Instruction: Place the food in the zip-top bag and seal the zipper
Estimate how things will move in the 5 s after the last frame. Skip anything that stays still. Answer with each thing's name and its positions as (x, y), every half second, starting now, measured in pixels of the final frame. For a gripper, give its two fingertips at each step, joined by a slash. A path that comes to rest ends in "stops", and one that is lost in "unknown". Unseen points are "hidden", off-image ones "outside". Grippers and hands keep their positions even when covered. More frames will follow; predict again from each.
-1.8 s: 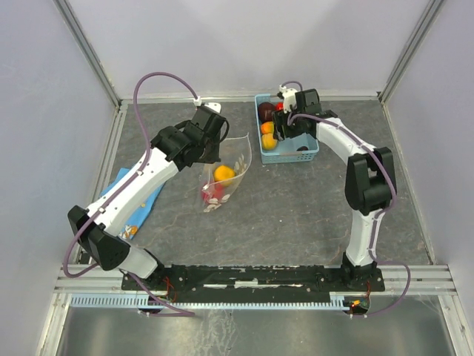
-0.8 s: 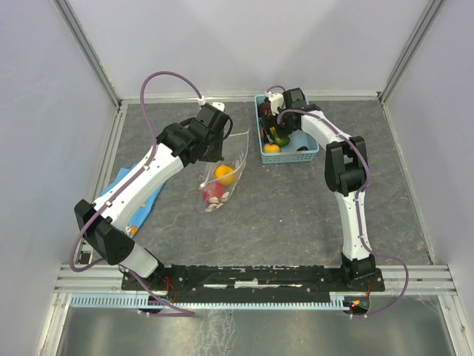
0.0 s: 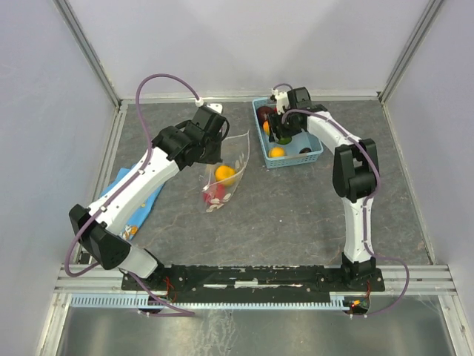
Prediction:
clear zip-top bag: (225, 172) (226, 174) (227, 175) (228, 177) (227, 180) (227, 185) (229, 187) (234, 188) (239, 190) (239, 187) (231, 180)
green and orange mango: (277, 133) (284, 127) (272, 144) (260, 161) (250, 171) (245, 172) (245, 168) (245, 168) (245, 175) (245, 186) (236, 181)
bright red apple: (213, 194) (214, 195) (216, 196) (219, 196) (219, 196) (218, 202) (218, 208) (224, 210) (230, 212) (228, 211) (216, 202)
yellow lemon: (225, 175) (226, 176) (229, 177) (231, 178) (231, 179) (224, 184) (218, 188) (224, 189) (233, 190) (233, 187) (226, 178)
robot's left gripper: (215, 157)/(215, 157) (214, 158)/(214, 158) (218, 157)/(218, 157) (221, 162)/(221, 162) (224, 164)/(224, 164) (228, 169)/(228, 169) (231, 173)/(231, 173) (236, 174)/(236, 174) (242, 177)/(242, 177) (236, 174)/(236, 174) (219, 169)/(219, 169)
robot's right gripper: (271, 140)/(284, 135) (274, 133)/(290, 130) (265, 154)/(282, 152) (247, 168)/(264, 169) (235, 179)/(252, 183) (231, 173)/(247, 182) (233, 166)/(247, 178) (239, 169)/(254, 179) (239, 166)/(258, 176) (250, 168)/(271, 172) (269, 150)/(290, 149)

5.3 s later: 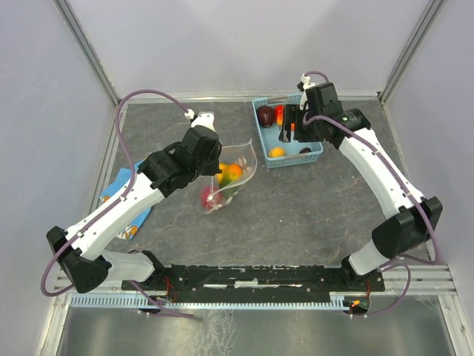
clear zip-top bag: (227, 176) (226, 176) (227, 176) (226, 175) (226, 175) (227, 176) (228, 178) (227, 181) (223, 185) stops
round yellow fruit: (277, 154) (277, 154) (278, 153) (281, 152) (284, 144) (281, 136) (265, 145) (243, 163) (233, 176) (227, 188) (221, 200)
bright red apple: (210, 197) (209, 196) (210, 198) (209, 198) (209, 198) (210, 200) (212, 201) (212, 202) (209, 205) (207, 205) (205, 205)
yellow lemon: (223, 173) (221, 173) (223, 174) (221, 174) (221, 175) (222, 176) (224, 177) (224, 179) (214, 182) stops
robot's right gripper: (280, 138)/(300, 137) (272, 147)/(292, 146) (270, 152)/(289, 149) (271, 160)/(288, 157) (275, 150)/(290, 147) (274, 134)/(291, 132) (244, 145)/(261, 143) (224, 163)/(239, 163) (218, 176)/(234, 176) (217, 176)/(235, 176) (242, 162)/(257, 161)

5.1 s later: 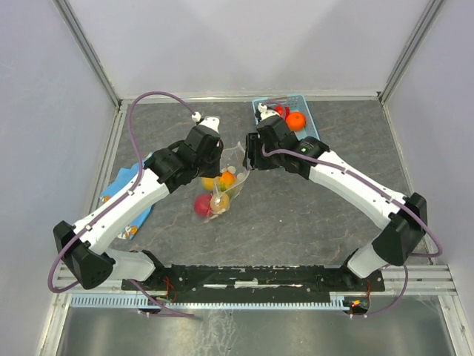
clear zip-top bag: (222, 182) (229, 181) (234, 180) (232, 179) (229, 177) (225, 177) (221, 177) (218, 177) (219, 177) (221, 177) (223, 177)
light blue basket: (287, 131) (287, 131) (287, 131) (287, 131) (287, 131) (287, 131) (287, 131) (288, 131) (292, 136) (293, 139) (294, 140)
green and orange mango: (227, 184) (238, 180) (246, 179) (241, 180) (236, 179) (232, 179) (227, 179) stops
round yellow fruit: (220, 202) (229, 200) (237, 199) (231, 198) (225, 197) (221, 196) (216, 195) (212, 194) (213, 194) (215, 195) (218, 195)
small dark purple fruit: hidden hidden hidden hidden (305, 151) (305, 151) (305, 151) (305, 151) (306, 156) (300, 152) (291, 147)
dark red apple: hidden hidden hidden hidden (266, 116) (266, 116) (266, 116) (266, 116) (270, 121) (272, 123) (272, 125)
bright red apple: (204, 205) (219, 207) (231, 208) (223, 207) (217, 204) (210, 202) (204, 201) stops
yellow lemon: (210, 181) (226, 179) (237, 179) (229, 179) (223, 177) (219, 177) (216, 176) stops
robot's left gripper: (218, 167)/(218, 167) (216, 167)/(216, 167) (209, 169)/(209, 169) (208, 166)/(208, 166) (207, 164)/(207, 164) (206, 161)/(206, 161) (206, 160)/(206, 160) (207, 160)/(207, 160) (208, 161)/(208, 161) (211, 161)/(211, 161) (215, 161)/(215, 161)
robot's right gripper: (244, 164)/(258, 162) (249, 165)/(249, 165) (254, 163)/(254, 163) (262, 159)/(262, 159) (260, 147)/(273, 145) (284, 133)/(302, 128) (291, 146)/(310, 140) (294, 157)/(313, 153) (298, 168)/(312, 165) (302, 169)/(314, 167) (294, 152)/(307, 151)

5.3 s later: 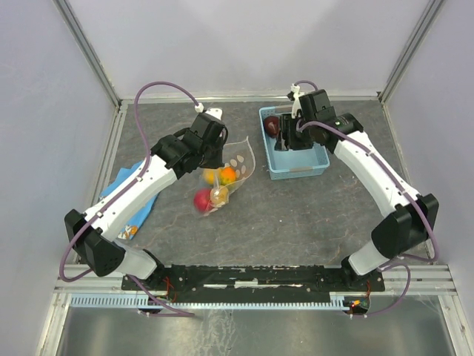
small dark purple fruit: (286, 144) hidden hidden hidden (212, 180) (211, 179) (208, 178) (206, 175) stops
bright red apple: (204, 200) (206, 201) (208, 201) (210, 202) (209, 202) (204, 199) (200, 196) (200, 192) (203, 189) stops
yellow lemon: (212, 176) (215, 177) (219, 177) (225, 178) (223, 177) (221, 174) (218, 172) (218, 169) stops
robot's left gripper: (219, 160)/(219, 160) (223, 161)/(223, 161) (223, 161)/(223, 161) (220, 162)/(220, 162) (213, 162)/(213, 162) (211, 161)/(211, 161) (208, 159)/(208, 159) (208, 154)/(208, 154) (209, 149)/(209, 149) (213, 151)/(213, 151) (216, 152)/(216, 152)
robot's right gripper: (276, 148)/(289, 147) (240, 148)/(251, 148) (225, 167)/(236, 167) (215, 172)/(230, 172) (219, 170)/(238, 168) (244, 151)/(266, 145) (285, 136)/(309, 130) (291, 137)/(313, 128) (290, 138)/(310, 128) (290, 144)/(309, 135) (290, 147)/(307, 140)

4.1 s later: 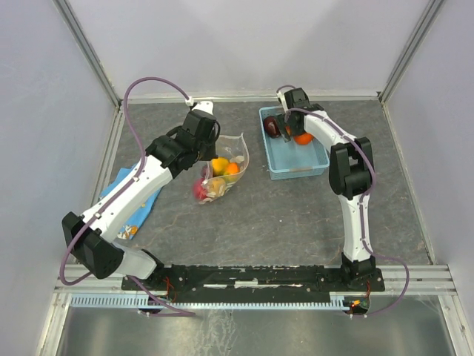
clear zip-top bag: (221, 168) (221, 169) (221, 169) (223, 170) (226, 172) (228, 176) (228, 178) (228, 176) (227, 173) (229, 171) (233, 170)
green and orange mango: (230, 173) (230, 173) (230, 173) (231, 174) (234, 176) (237, 178) (238, 178) (237, 177) (236, 175) (238, 175) (241, 174)
round yellow fruit: (216, 186) (217, 187) (218, 187) (219, 188) (221, 190) (225, 192) (229, 194) (229, 193) (229, 193) (231, 193) (234, 193)
small dark purple fruit: (207, 172) (206, 172) (205, 171) (206, 171) (208, 173) (211, 175) (211, 178) (211, 178) (210, 177) (215, 177) (224, 177)
orange: (303, 135) (302, 135) (300, 136) (291, 136) (259, 145) (238, 158) (237, 167) (232, 168) (226, 168) (226, 165) (230, 162)
bright red apple: (202, 189) (202, 189) (202, 189) (202, 189) (205, 190) (208, 192) (211, 195) (211, 195) (211, 195) (214, 196) (219, 197)
yellow lemon: (219, 166) (220, 166) (220, 166) (220, 167) (225, 169) (227, 170) (221, 171) hidden hidden hidden (229, 171)
robot's left gripper: (211, 149)/(211, 149) (215, 152)/(215, 152) (216, 152)/(216, 152) (219, 153)/(219, 153) (221, 154)/(221, 154) (222, 156)/(222, 156) (227, 159)/(227, 159) (225, 158)/(225, 158) (223, 157)/(223, 157) (223, 158)/(223, 158) (217, 157)/(217, 157)
robot's right gripper: (292, 138)/(311, 129) (289, 144)/(308, 136) (290, 147)/(308, 140) (277, 138)/(297, 133) (241, 154)/(258, 146) (225, 166)/(240, 157) (224, 169)/(240, 161) (226, 168)/(244, 160) (247, 162)/(266, 157) (255, 157)/(258, 156) (256, 149)/(256, 149)

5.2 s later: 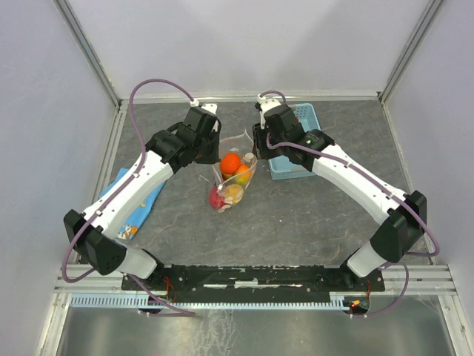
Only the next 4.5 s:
dark red apple: hidden (274, 126) (274, 126) (274, 126) (277, 128) (281, 135) (290, 130) (273, 144) (253, 156) (241, 163)
robot's right gripper: (255, 150)/(262, 148) (277, 123)/(291, 121) (273, 130)/(289, 130) (266, 118)/(282, 118) (265, 125)/(282, 128) (268, 133)/(284, 135) (276, 128)/(294, 130) (262, 141)/(281, 140) (237, 156)/(256, 153) (227, 165)/(245, 163)

